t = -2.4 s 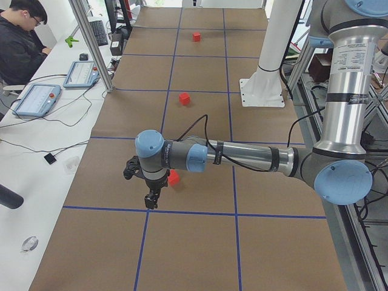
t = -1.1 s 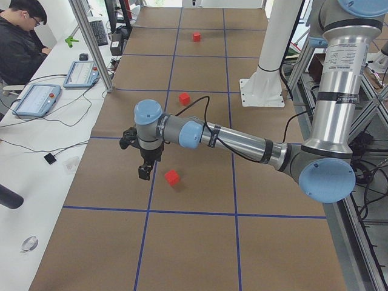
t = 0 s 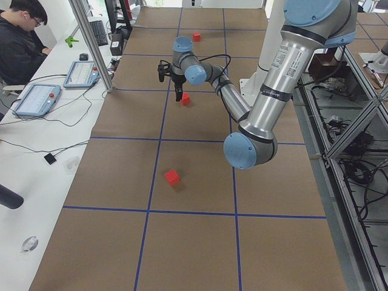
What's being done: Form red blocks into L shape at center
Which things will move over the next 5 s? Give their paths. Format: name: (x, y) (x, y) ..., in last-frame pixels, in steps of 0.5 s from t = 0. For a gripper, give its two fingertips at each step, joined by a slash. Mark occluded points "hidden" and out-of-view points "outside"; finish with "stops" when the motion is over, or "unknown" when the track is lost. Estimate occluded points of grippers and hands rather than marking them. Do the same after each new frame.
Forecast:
red cube: (184, 99) (184, 99) (184, 99) (184, 99) (184, 99) (184, 99) (182, 94) (180, 89) stops
robot's left gripper: (177, 101)/(176, 88) (181, 95)/(178, 85) (183, 98)/(180, 89) (184, 98)/(181, 90) (184, 100)/(181, 92) (185, 102)/(181, 94) (184, 103)/(182, 97) (181, 96)/(179, 91) (178, 88)/(177, 83) (179, 88)/(179, 82) (180, 89)/(180, 84)

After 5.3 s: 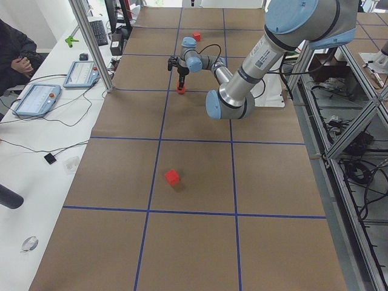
robot's left gripper: (180, 90)/(180, 85) (180, 91)/(181, 83) (179, 89)/(180, 80) (174, 84)/(175, 75) (170, 91)/(171, 80) (168, 99)/(170, 88) stops
robot's right gripper: (194, 7)/(194, 3) (194, 7)/(194, 3) (193, 7)/(193, 3) (190, 6)/(189, 2) (188, 12)/(185, 7) (191, 20)/(188, 16) (194, 28)/(190, 24) (196, 33)/(192, 28) (198, 36)/(193, 32) (200, 38)/(195, 33) (199, 39)/(196, 35)

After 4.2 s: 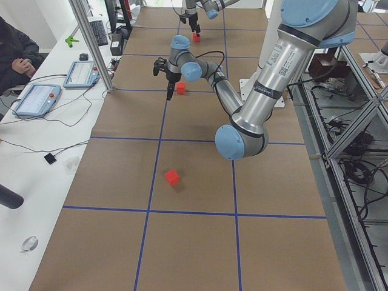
red cube: (196, 37) (196, 37) (194, 37) (187, 37) (181, 40) (183, 51) (186, 64) (189, 77) (190, 83) (189, 86) (189, 87)
robot's left gripper: (168, 100)/(171, 89) (168, 100)/(171, 89) (168, 101)/(171, 90) (169, 104)/(171, 93) (162, 116)/(167, 104) (147, 143)/(155, 129) (136, 168)/(146, 152) (134, 173)/(145, 157) stops
robot's right gripper: (199, 37)/(194, 33) (200, 38)/(196, 34) (198, 39)/(195, 36) (189, 38)/(187, 35) (182, 41)/(180, 38) (186, 53)/(185, 49) (193, 63)/(192, 60) (193, 79)/(193, 75) (191, 89)/(192, 84) stops

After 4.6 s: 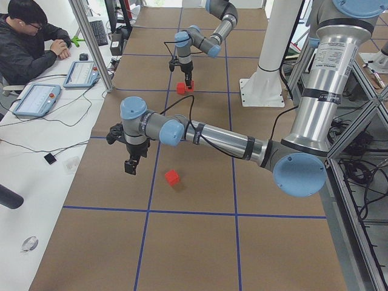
robot's left gripper: (134, 173)/(144, 157) (133, 173)/(144, 157) (134, 173)/(144, 158) (134, 174)/(144, 158) (134, 174)/(144, 158) (134, 174)/(144, 158) (134, 174)/(143, 158) (141, 176)/(146, 159) (161, 178)/(163, 162) (166, 180)/(164, 164) (169, 185)/(166, 169)
robot's right gripper: (191, 90)/(191, 85) (191, 89)/(191, 84) (190, 89)/(190, 84) (189, 89)/(190, 84) (188, 90)/(189, 83) (187, 89)/(188, 83) (182, 85)/(184, 78) (177, 73)/(179, 66) (176, 63)/(178, 56) stops

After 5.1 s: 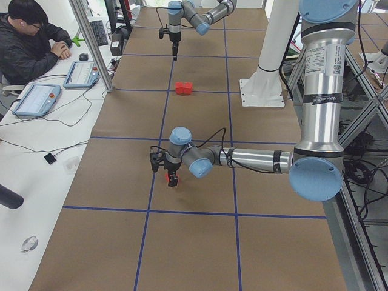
red cube: (172, 178) (172, 176) (172, 175) (168, 156) (161, 116) (165, 103) (171, 97) (177, 92) stops
robot's left gripper: (170, 185)/(166, 169) (173, 184)/(169, 169) (173, 183)/(170, 170) (167, 169)/(164, 161) (160, 119)/(154, 113) (172, 101)/(165, 98) (178, 94)/(171, 93) (182, 95)/(174, 94) stops
robot's right gripper: (176, 61)/(177, 54) (176, 61)/(177, 54) (176, 61)/(178, 54) (176, 61)/(178, 54) (174, 57)/(175, 50) (172, 54)/(174, 47) stops

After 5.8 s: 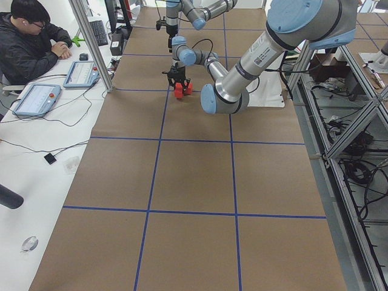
robot's left gripper: (183, 94)/(176, 92) (183, 94)/(176, 92) (183, 94)/(174, 92) (183, 94)/(170, 91) (181, 98)/(168, 94) (179, 122)/(169, 114) (169, 147)/(167, 134) (158, 186)/(165, 170) (153, 212)/(163, 193) (154, 211)/(161, 191) (157, 206)/(162, 185)
robot's right gripper: (172, 53)/(173, 47) (171, 53)/(173, 47) (171, 53)/(173, 47) (171, 53)/(173, 46) (170, 51)/(172, 44) (167, 44)/(169, 38) (170, 28)/(171, 22) (177, 14)/(177, 10) (185, 9)/(185, 5) (188, 8)/(188, 3) (191, 6)/(191, 2)

